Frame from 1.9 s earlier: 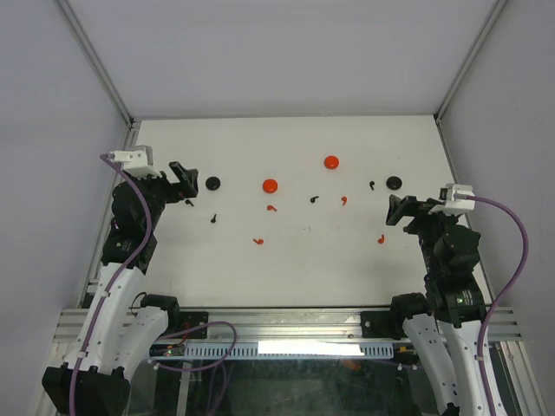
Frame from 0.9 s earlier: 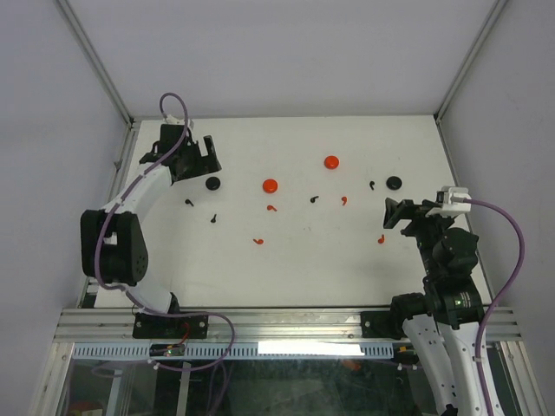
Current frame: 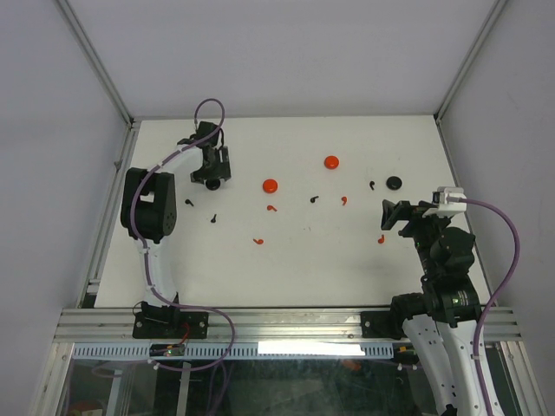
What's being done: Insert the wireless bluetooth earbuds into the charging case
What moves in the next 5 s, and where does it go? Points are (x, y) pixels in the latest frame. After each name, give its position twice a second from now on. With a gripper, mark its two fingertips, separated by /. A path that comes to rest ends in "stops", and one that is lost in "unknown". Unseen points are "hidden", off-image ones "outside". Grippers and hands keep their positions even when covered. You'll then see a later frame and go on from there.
black round charging case: (212, 183) (212, 184) hidden hidden hidden hidden (290, 178) (290, 179) (287, 182) (285, 189) (284, 191)
robot's left gripper: (203, 182)/(224, 179) (206, 183)/(219, 181) (214, 182)/(227, 179) (229, 170)/(242, 166) (243, 169)/(256, 164) (266, 172)/(279, 167) (278, 176)/(292, 171) (281, 178)/(295, 173) (273, 176)/(292, 176) (259, 165)/(274, 176) (274, 185)/(280, 197)
robot's right gripper: (385, 200)/(419, 201) (385, 200)/(419, 201) (379, 199)/(412, 199) (355, 201)/(383, 196) (322, 201)/(340, 192) (291, 199)/(304, 185) (285, 187)/(293, 178) (286, 181)/(289, 178) (286, 182)/(289, 179) (287, 189)/(289, 186) (287, 192)/(287, 188)

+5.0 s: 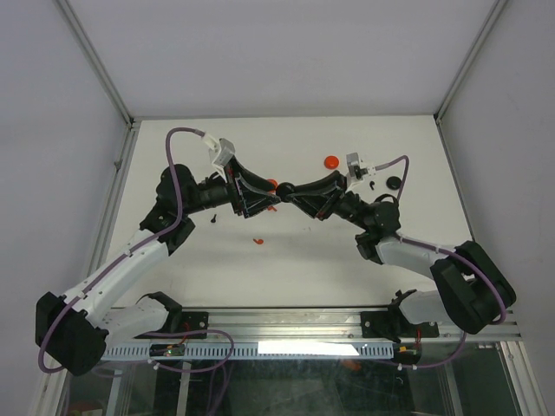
black round charging case: (284, 192) (284, 193) (283, 195) (279, 199) (278, 204) (280, 205) (280, 206) (280, 206) (280, 205) (279, 207) (286, 206)
robot's left gripper: (275, 185)/(280, 197) (277, 188)/(280, 197) (279, 195)/(280, 197) (273, 195)/(274, 199) (273, 202)/(274, 206) (277, 203)/(277, 207) (275, 198)/(279, 212) (275, 191)/(282, 211) (271, 188)/(278, 205) (266, 182)/(274, 198) (248, 180)/(265, 195)
robot's right gripper: (287, 191)/(287, 188) (286, 192)/(287, 188) (284, 195)/(284, 191) (284, 206)/(283, 191) (282, 212)/(281, 197) (278, 214)/(277, 206) (278, 214)/(277, 208) (278, 215)/(277, 208) (277, 213)/(276, 206) (278, 218)/(277, 212) (284, 214)/(285, 208)

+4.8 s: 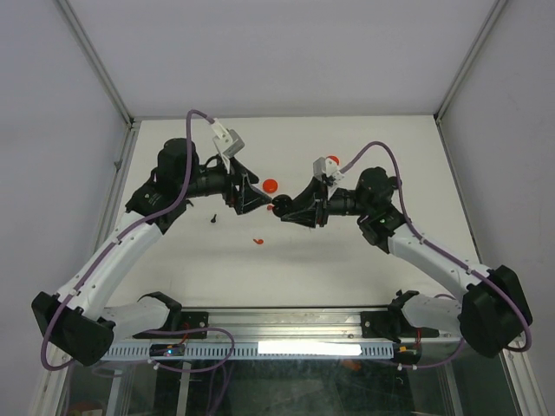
black round charging case: (282, 205) (293, 208) (296, 210) (297, 210) (297, 210) (296, 210) (295, 213) (294, 215) (292, 216) (287, 209) (283, 198)
black earbud: (189, 203) hidden (189, 203) (189, 203) (189, 203) (189, 203) (190, 202) (192, 202) (197, 203) (204, 205) hidden
robot's left gripper: (259, 179)/(271, 198) (225, 194)/(249, 196) (186, 206)/(208, 197) (175, 200)/(189, 194) (182, 203)/(193, 199) (184, 203)/(192, 200) (186, 201)/(193, 199) (189, 201)/(195, 199) (195, 202)/(199, 201) (209, 191)/(213, 190) (233, 178)/(237, 178)
robot's right gripper: (280, 215)/(280, 209) (291, 217)/(294, 211) (293, 219)/(296, 214) (293, 219)/(295, 214) (293, 220)/(295, 214) (292, 220)/(295, 215) (292, 223)/(294, 218) (291, 225)/(293, 220) (289, 227)/(291, 221) (284, 221)/(286, 215) (280, 204)/(283, 199)

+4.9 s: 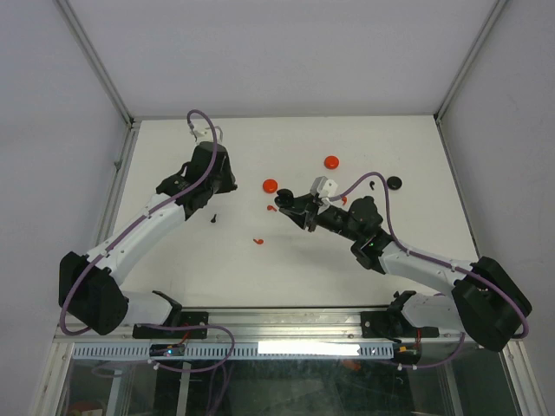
black round charging case: (284, 198) (283, 193) (283, 190) (283, 189) (284, 189) (284, 189) (287, 190) (291, 194) (300, 205) (303, 209) (304, 209)
robot's left gripper: (229, 179)/(233, 179) (253, 175)/(257, 175) (270, 177)/(274, 178) (277, 180)/(281, 181) (274, 179)/(278, 179) (277, 181)/(282, 182) (270, 185)/(285, 188) (245, 184)/(268, 186) (213, 196)/(234, 193) (209, 209)/(229, 205) (212, 213)/(231, 210)
robot's right gripper: (280, 206)/(283, 201) (278, 197)/(282, 192) (277, 196)/(281, 191) (277, 196)/(281, 190) (278, 195)/(282, 190) (279, 195)/(282, 190) (280, 196)/(284, 191) (286, 201)/(290, 196) (295, 214)/(299, 209) (298, 217)/(302, 212) (299, 216)/(303, 212)

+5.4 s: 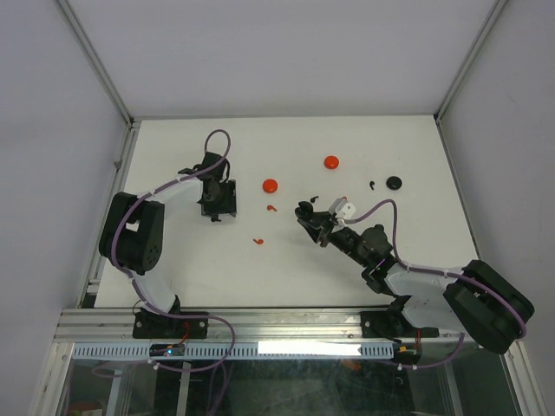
black round charging case: (304, 210) (304, 210) (304, 210) (304, 211) (304, 211) (303, 210) (300, 209) (296, 205) (292, 199) stops
robot's left gripper: (219, 217)/(235, 216) (220, 219)/(237, 219) (211, 214)/(227, 214) (210, 218)/(223, 218) (212, 219)/(220, 218) (212, 219)/(218, 219) (213, 218)/(218, 218) (234, 187)/(238, 187) (267, 186)/(271, 187) (289, 187)/(293, 189) (293, 191)/(297, 193)
robot's right gripper: (298, 217)/(302, 212) (298, 217)/(302, 212) (298, 217)/(302, 213) (298, 218)/(302, 213) (298, 218)/(302, 213) (297, 218)/(301, 213) (296, 221)/(300, 216) (290, 210)/(294, 205) (286, 206)/(290, 201) stops

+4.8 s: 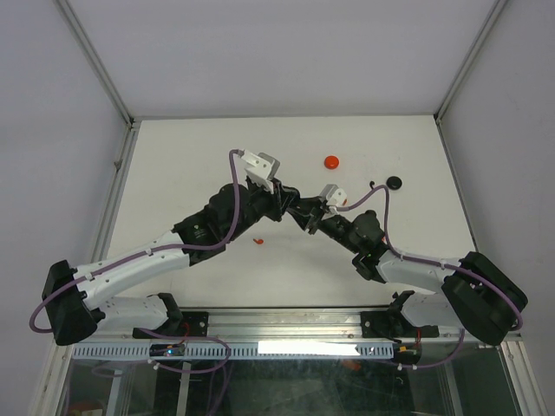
black round charging case: (291, 198) (292, 197) (292, 197) (291, 198) (293, 199) (289, 201) (288, 202) (287, 214) (294, 227) (308, 250) (310, 251)
robot's left gripper: (291, 190)/(295, 192) (292, 191)/(296, 193) (294, 194)/(298, 197) (290, 192)/(303, 200) (272, 184)/(293, 195) (267, 181)/(285, 193) (287, 197)/(297, 207) (286, 197)/(293, 209) (239, 170)/(267, 179) (189, 164)/(225, 168) (184, 166)/(220, 167)
robot's right gripper: (285, 204)/(288, 199) (285, 203)/(289, 198) (285, 203)/(289, 198) (285, 205)/(288, 200) (286, 206)/(290, 201) (283, 209)/(286, 203) (281, 211)/(283, 205) (279, 217)/(280, 212) (290, 234)/(293, 231) (304, 256)/(308, 255) (304, 254)/(316, 254)

